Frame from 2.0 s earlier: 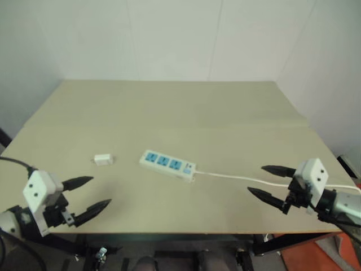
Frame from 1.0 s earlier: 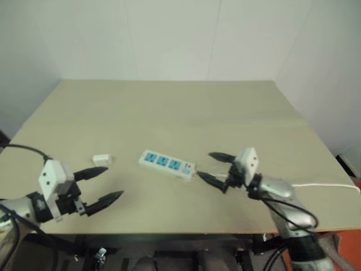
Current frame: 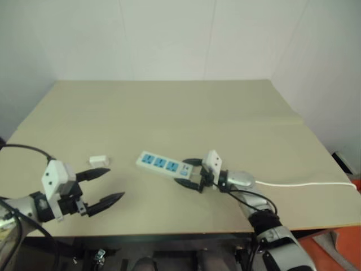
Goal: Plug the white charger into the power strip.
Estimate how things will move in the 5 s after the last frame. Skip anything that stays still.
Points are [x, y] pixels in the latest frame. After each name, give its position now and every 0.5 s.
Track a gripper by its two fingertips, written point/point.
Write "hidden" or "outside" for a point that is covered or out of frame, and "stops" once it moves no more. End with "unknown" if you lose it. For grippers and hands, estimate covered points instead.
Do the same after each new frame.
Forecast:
white charger: [99, 161] [98, 162] [97, 162] [97, 162] [96, 162] [96, 162] [96, 162] [102, 160] [122, 152] [142, 143] [155, 152]
white power strip with blue sockets: [164, 167] [163, 168] [161, 170] [160, 178] [159, 185] [159, 184] [159, 183] [158, 184] [157, 188] [156, 191] [154, 193]
left gripper: [111, 169]/[125, 192] [112, 169]/[126, 192] [113, 169]/[126, 193] [107, 152]/[115, 177] [96, 137]/[97, 160] [94, 143]/[91, 164] [98, 152]/[95, 172] [106, 156]/[104, 169] [127, 149]/[126, 160] [147, 141]/[148, 151] [160, 149]/[162, 158]
right gripper: [182, 161]/[174, 179] [181, 162]/[172, 180] [179, 164]/[171, 182] [179, 170]/[172, 190] [178, 176]/[172, 196] [178, 176]/[172, 196] [179, 176]/[172, 196] [179, 176]/[171, 197] [177, 178]/[171, 200] [175, 181]/[170, 203] [174, 182]/[170, 204]

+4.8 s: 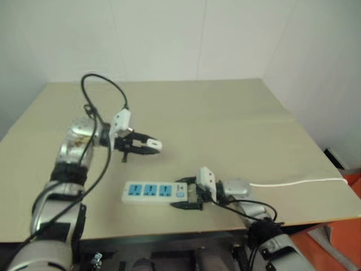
white charger: [153, 145] [157, 162] [161, 179] [165, 185] [165, 185] [162, 187] [161, 189] [160, 189] [159, 190] [161, 191] [164, 189]
left gripper: [159, 142]/[160, 152] [163, 158]/[165, 168] [168, 175]/[169, 184] [171, 180]/[173, 190] [171, 181]/[173, 190] [167, 183]/[169, 193] [166, 184]/[168, 195] [166, 185]/[167, 195] [165, 186]/[166, 197] [161, 187]/[161, 204] [145, 180]/[145, 202]
right gripper: [174, 182]/[170, 204] [174, 181]/[170, 204] [173, 181]/[169, 204] [173, 181]/[169, 204] [173, 181]/[169, 203] [171, 182]/[167, 204] [170, 182]/[166, 205] [170, 183]/[167, 205] [170, 183]/[166, 206] [171, 183]/[168, 206] [189, 179]/[186, 202]

